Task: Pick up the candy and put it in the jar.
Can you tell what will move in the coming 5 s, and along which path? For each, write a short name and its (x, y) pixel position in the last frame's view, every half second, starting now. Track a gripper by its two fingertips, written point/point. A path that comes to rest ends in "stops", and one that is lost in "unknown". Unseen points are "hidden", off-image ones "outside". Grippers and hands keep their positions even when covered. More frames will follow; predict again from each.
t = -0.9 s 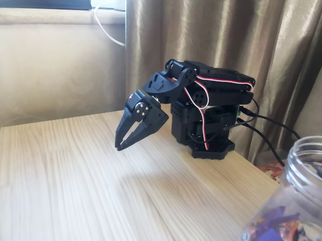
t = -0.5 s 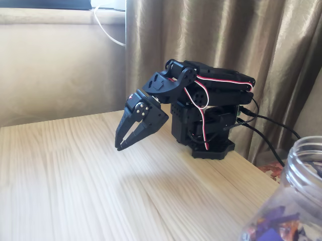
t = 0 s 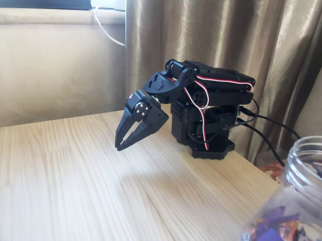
purple wrapped candy: hidden hidden (146, 203) (146, 203) (146, 203) (146, 203) (146, 203) (146, 203) (146, 203) (146, 198) (143, 170)
black robot gripper: (116, 147)/(119, 150) (116, 147)/(119, 150) (116, 147)/(119, 150) (116, 147)/(119, 150) (113, 146)/(115, 149) (126, 157)/(130, 157) (141, 185)/(145, 180) (144, 205)/(149, 194) (141, 213)/(149, 197) (143, 209)/(148, 198) (139, 189)/(144, 180)

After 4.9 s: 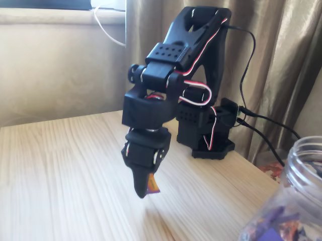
purple wrapped candy: (146, 180) (133, 131) (150, 84) (266, 79) hidden hidden (300, 216) (292, 220) (285, 224) stops
black robot gripper: (141, 197)/(146, 188) (127, 154)/(133, 147) (145, 117)/(150, 109) (271, 118)/(266, 108) outside outside outside outside (98, 124)/(100, 127) (115, 145)/(118, 148) (116, 146)/(118, 149)

